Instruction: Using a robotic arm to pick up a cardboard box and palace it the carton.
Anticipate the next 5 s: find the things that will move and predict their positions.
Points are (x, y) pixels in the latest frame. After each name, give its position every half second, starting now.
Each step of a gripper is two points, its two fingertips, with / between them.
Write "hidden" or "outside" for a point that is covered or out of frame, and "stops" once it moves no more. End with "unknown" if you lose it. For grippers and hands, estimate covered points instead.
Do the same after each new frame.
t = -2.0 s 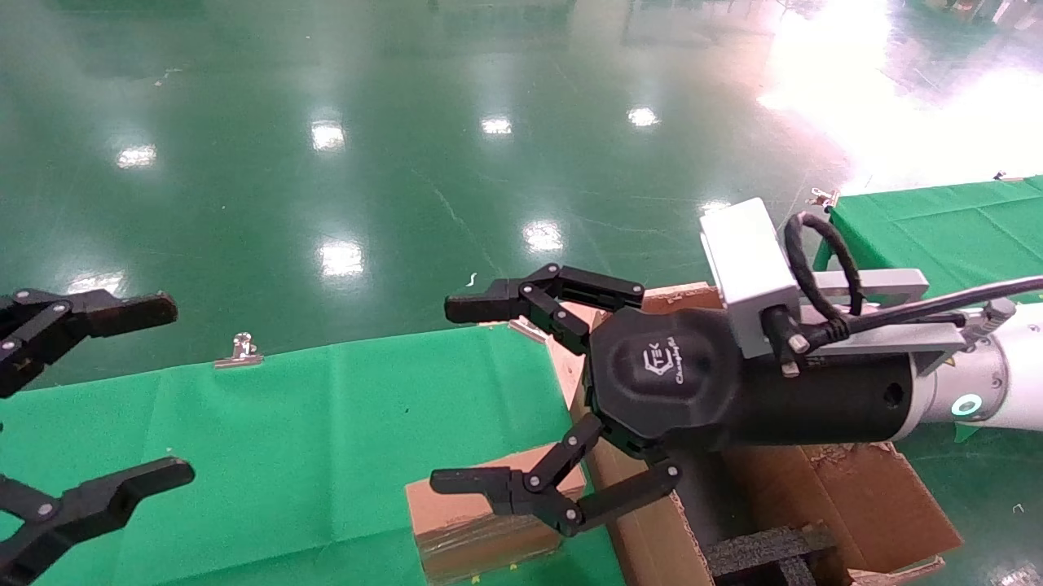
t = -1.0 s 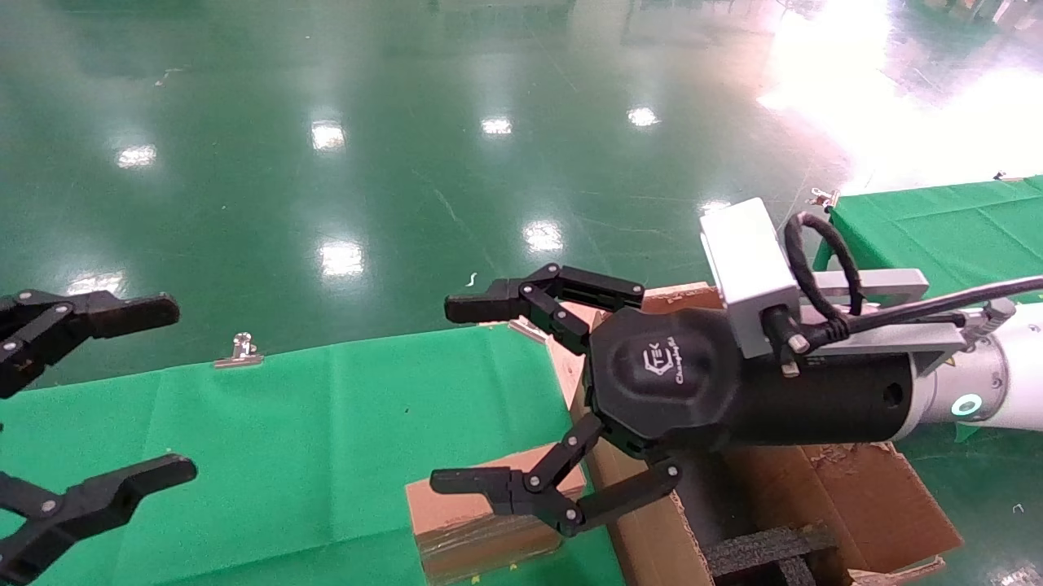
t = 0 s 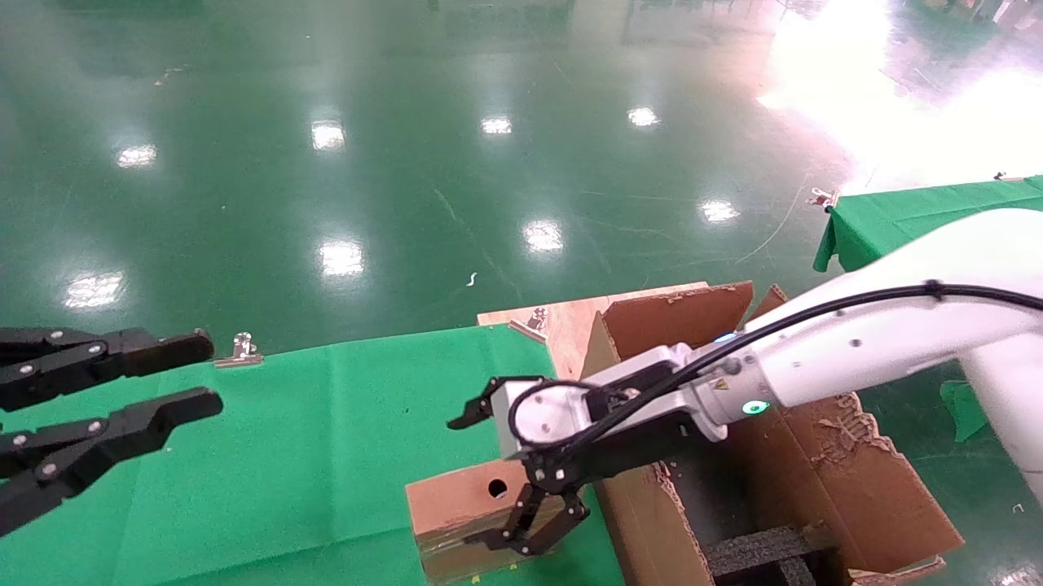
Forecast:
small brown cardboard box: (492, 513) (492, 513) (492, 513) (492, 513) (484, 495) (469, 420) (489, 308) (595, 253) (781, 301) (808, 335) (822, 375)
robot's left gripper: (78, 439)/(71, 373) (83, 412)/(81, 395) (83, 410)/(81, 396) (79, 435)/(73, 376) (59, 475)/(49, 351) (42, 498)/(31, 340) stops
robot's right gripper: (474, 533)/(460, 441) (512, 527)/(487, 449) (521, 527)/(493, 453) (514, 522)/(491, 462) (504, 509)/(492, 476) (494, 418)/(487, 400) (513, 284)/(508, 265) (620, 263)/(616, 246) (797, 300)/(795, 284) (828, 347)/(826, 332) (829, 373)/(832, 362)

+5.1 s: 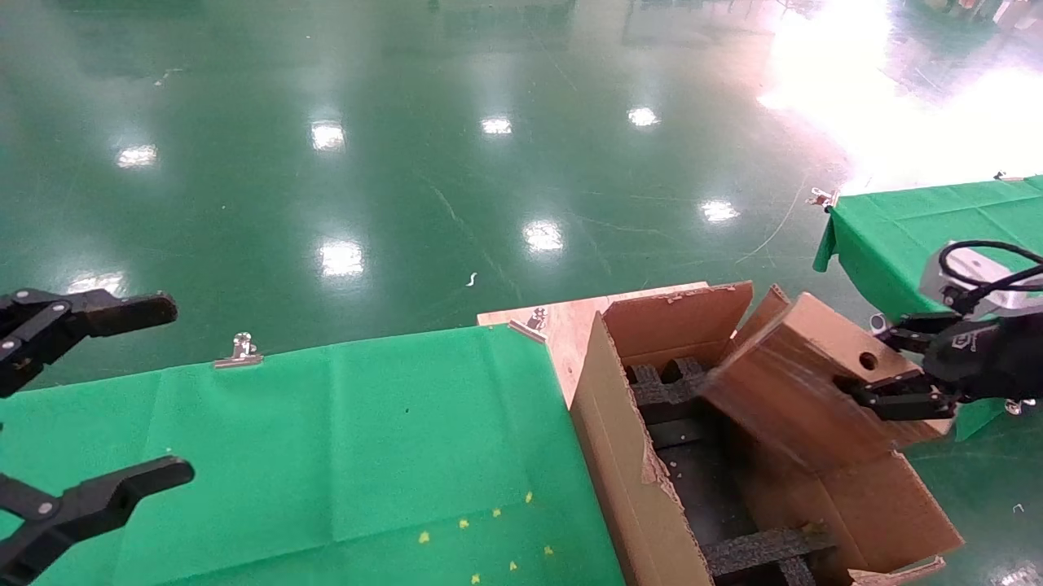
small brown cardboard box: (826, 384) (834, 394) (836, 404) (820, 412) (805, 420) (790, 429) (777, 441) (769, 449) (767, 447) (765, 445) (767, 457)
robot's right gripper: (834, 375)/(838, 365) (848, 372)/(856, 367) (852, 392)/(860, 389) (839, 408)/(849, 405) (810, 403)/(819, 400) (785, 411)/(793, 408) (770, 429)/(778, 426) (759, 441)/(766, 438) (754, 443)/(762, 439) (748, 439)/(764, 431) (745, 420)/(778, 404)

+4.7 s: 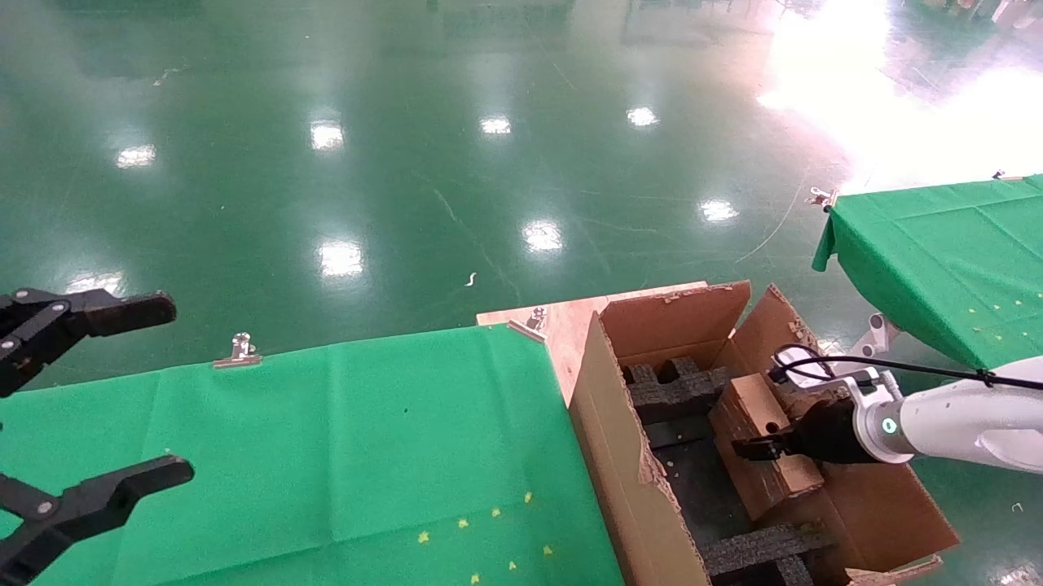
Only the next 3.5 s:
small brown cardboard box: (764, 444) (769, 466) (756, 479) stops
robot's right gripper: (746, 434)/(767, 423) (744, 401)/(782, 383) (696, 308)/(739, 283) (630, 259)/(672, 225) (590, 271)/(629, 234) (512, 301)/(547, 251) (457, 343)/(485, 270) (437, 408)/(455, 298)

